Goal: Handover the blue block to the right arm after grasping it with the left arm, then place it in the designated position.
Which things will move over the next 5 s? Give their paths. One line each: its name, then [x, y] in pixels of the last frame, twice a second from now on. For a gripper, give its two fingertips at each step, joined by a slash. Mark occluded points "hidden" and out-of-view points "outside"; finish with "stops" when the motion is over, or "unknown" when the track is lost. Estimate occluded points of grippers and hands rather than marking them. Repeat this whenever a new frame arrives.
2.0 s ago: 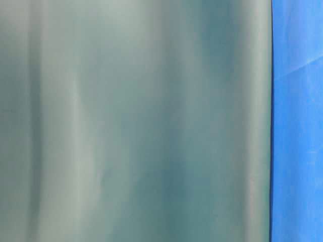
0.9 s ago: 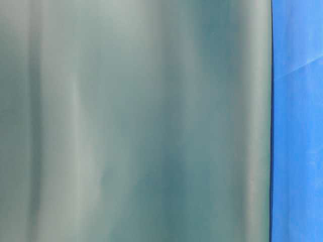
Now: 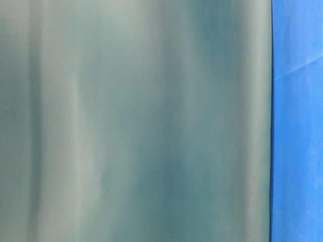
left gripper: outside outside [107, 101]/[123, 106] [133, 118]/[142, 119] [165, 140]/[166, 133] [178, 148]/[175, 139] [180, 147]/[177, 138] [189, 147]/[185, 138] [225, 148]/[215, 140] [263, 148]/[247, 142] [322, 155]/[322, 150]

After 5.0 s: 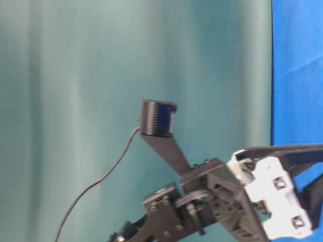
blue block: hidden hidden hidden hidden hidden [280, 176] [206, 176] [148, 176] [143, 176] [139, 175] [130, 170]
left gripper: [322, 155]/[322, 150] [322, 159]/[322, 151] [322, 157]/[322, 150] [322, 156]/[322, 150] [322, 166]/[322, 161] [294, 179]/[294, 173] [225, 177]/[225, 170] [170, 176]/[170, 168] [166, 175]/[166, 168] [162, 172]/[163, 166] [147, 160]/[152, 156]

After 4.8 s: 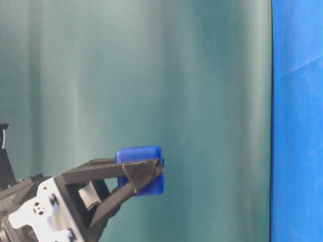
blue block: [140, 171] [117, 170] [64, 199] [57, 202] [54, 204] [55, 204] [55, 204] [55, 205] [55, 205] [56, 205] [58, 206]
left gripper: [162, 166]/[164, 162] [127, 154]/[136, 150] [61, 183]/[80, 175] [53, 186]/[73, 178] [50, 187]/[71, 179] [51, 187]/[72, 179] [51, 188]/[72, 180] [50, 189]/[71, 180] [50, 189]/[71, 180] [52, 189]/[73, 181] [55, 190]/[75, 181]

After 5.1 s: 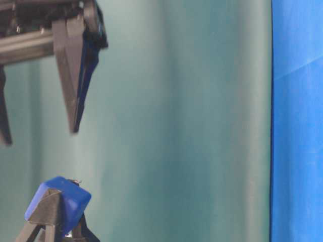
blue block: [58, 206] [57, 206] [55, 207] [58, 207] [60, 207] [59, 206] [59, 206] [58, 179] [57, 145] [56, 111] [52, 92]
left gripper: [56, 190]/[75, 181] [55, 191]/[74, 182] [55, 191]/[74, 182] [58, 191]/[76, 182] [60, 191]/[78, 182] [61, 196]/[85, 185] [61, 198]/[86, 187] [57, 200]/[83, 188] [56, 203]/[82, 190] [55, 206]/[80, 191] [55, 206]/[80, 191]
right gripper: [74, 133]/[9, 145] [79, 167]/[15, 179] [84, 202]/[21, 214] [88, 207]/[26, 219] [91, 206]/[29, 219] [90, 206]/[29, 220] [90, 206]/[30, 219] [89, 176]/[30, 192] [87, 142]/[30, 158] [84, 109]/[30, 125] [64, 92]/[38, 98]

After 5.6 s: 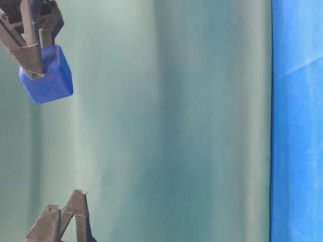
blue block: [46, 75] [48, 74] [50, 74] [56, 73] [74, 67] [121, 46] [122, 46] [140, 52] [221, 80] [311, 131] hidden
right gripper: [37, 77]/[49, 69] [39, 77]/[50, 69] [41, 77]/[52, 68] [47, 76]/[58, 67] [66, 71]/[74, 63] [116, 52]/[119, 45] [118, 51]/[120, 44] [139, 58]/[139, 51] [231, 87]/[223, 80] [322, 141]/[314, 131] [322, 164]/[322, 154]

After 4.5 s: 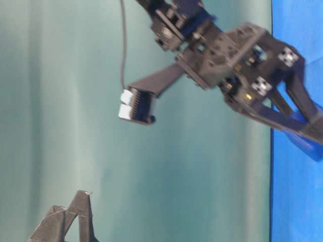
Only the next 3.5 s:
right gripper: [322, 140]/[313, 130] [322, 164]/[322, 153] [322, 164]/[322, 154] [322, 164]/[322, 153] [296, 148]/[294, 137] [225, 108]/[219, 100] [155, 69]/[145, 63] [113, 44]/[99, 40]

